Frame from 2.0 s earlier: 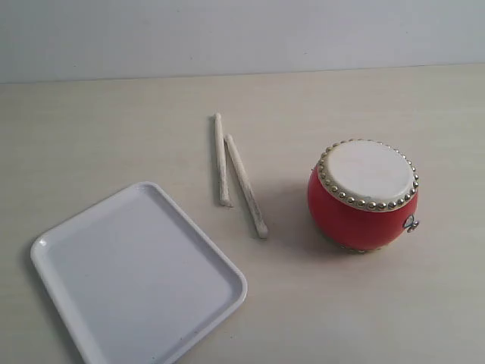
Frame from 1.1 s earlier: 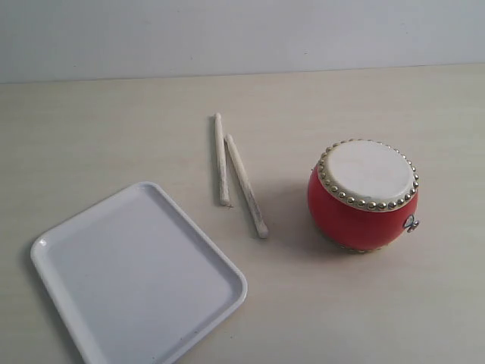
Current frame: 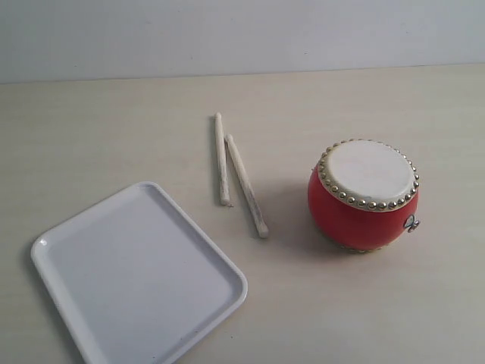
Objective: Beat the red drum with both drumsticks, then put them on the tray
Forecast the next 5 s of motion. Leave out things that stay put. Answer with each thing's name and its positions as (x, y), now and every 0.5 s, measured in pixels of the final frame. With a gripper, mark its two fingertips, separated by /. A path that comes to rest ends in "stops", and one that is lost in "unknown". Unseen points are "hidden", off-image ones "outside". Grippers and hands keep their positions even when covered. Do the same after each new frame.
robot's left gripper: outside outside outside outside outside outside outside outside outside outside (12, 106)/(12, 106)

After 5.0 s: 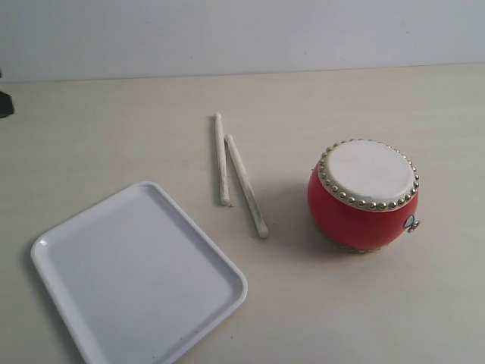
white wooden drumstick: (221, 159) (221, 159) (221, 159) (221, 159) (221, 159) (221, 159) (221, 159) (216, 147) (202, 118) (189, 89) hidden
white wooden drumstick: (246, 186) (246, 186) (246, 186) (246, 186) (246, 186) (246, 186) (246, 186) (255, 189) (277, 197) (299, 205) (299, 205)
robot's left gripper: (12, 106)/(12, 106) (121, 111)/(122, 111) (141, 137)/(180, 142) (161, 163)/(208, 156) (190, 172)/(235, 168) (198, 174)/(240, 173) (196, 184)/(238, 183) (196, 189)/(237, 190) (208, 190)/(221, 190) (177, 124)/(190, 125) (36, 91)/(51, 89)

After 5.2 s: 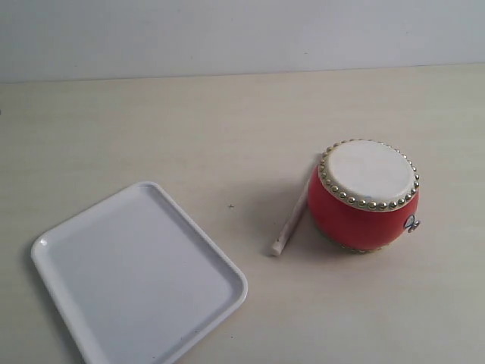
white wooden drumstick: (299, 205) (299, 205) (299, 205) (299, 205) (299, 205) (299, 205) (299, 205) (298, 204) (291, 199) (272, 178) (253, 158)
robot's right gripper: outside outside (329, 37)/(329, 37) (261, 142)/(261, 142) (248, 172)/(268, 175) (246, 209)/(276, 218) (262, 219)/(297, 233) (258, 228)/(291, 244) (264, 230)/(293, 244) (277, 235)/(288, 240) (238, 203)/(250, 207)

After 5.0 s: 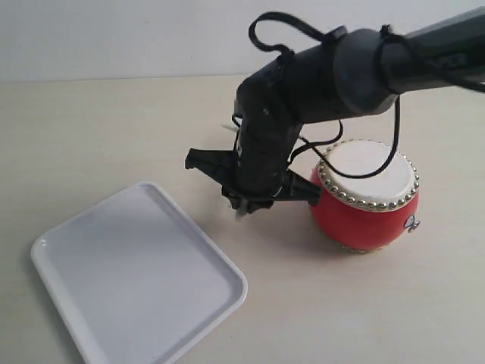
white wooden drumstick: hidden (167, 149) (219, 171) (278, 198) (291, 203) (291, 205) (288, 206) (288, 205) (280, 225) (273, 246) (272, 216)
white wooden drumstick: (253, 158) (333, 96) (422, 158) (457, 210) (459, 215) (447, 212) (438, 202) (429, 199) (442, 155) (456, 110) (452, 141)
robot's left gripper: outside (90, 180)/(103, 183) (218, 242)/(234, 249) (246, 257)/(262, 264) (256, 255)/(271, 264) (257, 256)/(272, 265) (245, 247)/(259, 256) (247, 248)/(260, 258) (228, 217)/(240, 225) (233, 211)/(245, 220) (235, 282)/(246, 292)
robot's right gripper: (238, 203)/(250, 207) (341, 141)/(359, 140) outside (477, 346)/outside outside (472, 291)/outside (472, 302)/outside (451, 285)/(471, 281) (469, 235)/outside (456, 291)/(476, 286) (469, 247)/outside

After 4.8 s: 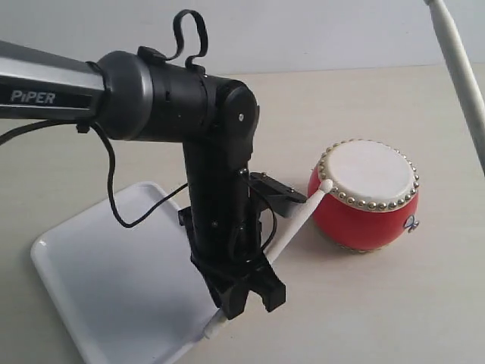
white wooden drumstick: (268, 259) (276, 153) (293, 203) (316, 184) (277, 133) (238, 194) (252, 207) (274, 210) (204, 223) (111, 238) (39, 249)
white wooden drumstick: (464, 83) (435, 226) (454, 125) (471, 59) (446, 105) (437, 202) (450, 209) hidden hidden (390, 209) (260, 169)
robot's left gripper: (228, 306)/(238, 317) (233, 215)/(245, 226) (248, 247)/(259, 258) (285, 284)/(296, 295) (213, 192)/(222, 207) (173, 230)/(179, 246) (224, 216)/(230, 230) (224, 243)/(228, 256) (223, 195)/(233, 208) (101, 318)/(113, 327) (73, 318)/(87, 319)
robot's right gripper: (480, 241)/outside (466, 328)/outside (449, 253)/(470, 249) outside (467, 227)/outside (474, 356)/outside outside outside outside (404, 313)/(420, 306) (284, 263)/(299, 256)

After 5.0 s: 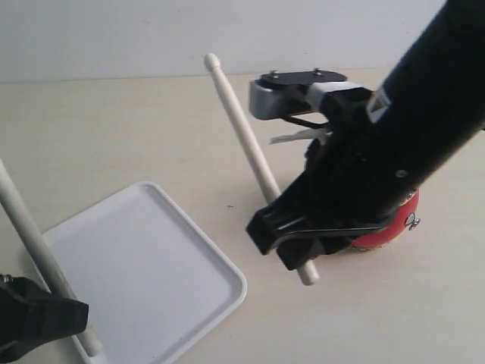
white wooden drumstick: (39, 249) (48, 262) (73, 256) (91, 265) (100, 279) (98, 278) (116, 278) (125, 276) stops
white wooden drumstick: (260, 169) (211, 163) (236, 125) (252, 111) (260, 111) (261, 110) (263, 108) (266, 105) (249, 148) (154, 225) (158, 241)
robot's left gripper: (73, 318)/(87, 319) (92, 325)/(105, 318) (117, 346)/(131, 338) (125, 322)/(137, 311) (140, 341)/(153, 330) (140, 337)/(152, 325) (134, 340)/(156, 319) (149, 321)/(153, 317) (90, 232)/(91, 232) outside outside
robot's right gripper: (284, 263)/(299, 256) (237, 249)/(252, 242) (265, 225)/(280, 216) (282, 215)/(298, 206) (289, 211)/(305, 201) (291, 210)/(307, 200) (294, 208)/(309, 198) (299, 204)/(314, 194) (293, 234)/(306, 223) (203, 271)/(213, 261) (201, 283)/(211, 273)

